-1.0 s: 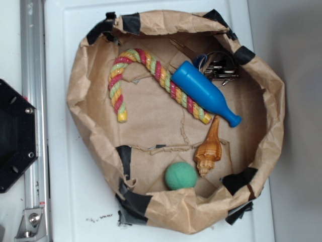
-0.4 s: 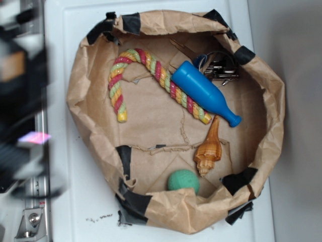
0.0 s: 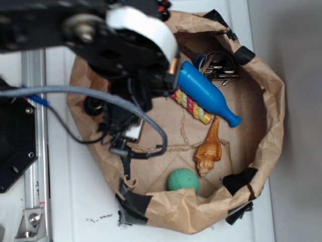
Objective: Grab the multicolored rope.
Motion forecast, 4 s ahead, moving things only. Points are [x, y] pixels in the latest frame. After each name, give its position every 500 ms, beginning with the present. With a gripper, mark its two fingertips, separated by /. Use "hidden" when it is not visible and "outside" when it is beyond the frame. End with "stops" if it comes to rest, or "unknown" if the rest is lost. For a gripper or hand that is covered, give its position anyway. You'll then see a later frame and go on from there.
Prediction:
multicolored rope: [150, 82] [150, 82] [150, 82] [151, 81] [154, 79] [156, 79] [156, 81] [147, 88] [164, 102]
blue plastic bottle: [204, 92] [204, 92] [204, 92] [205, 92] [207, 93] [210, 93] [211, 94] [210, 94] [193, 104]
robot's right gripper: [143, 69]/[130, 129] [156, 71]/[139, 117] [162, 48]/[146, 90] [161, 48]/[147, 89] [175, 47]/[166, 87] [171, 45]/[166, 77] [168, 51]/[165, 75] [158, 56]/[156, 76] [161, 85]/[165, 112]

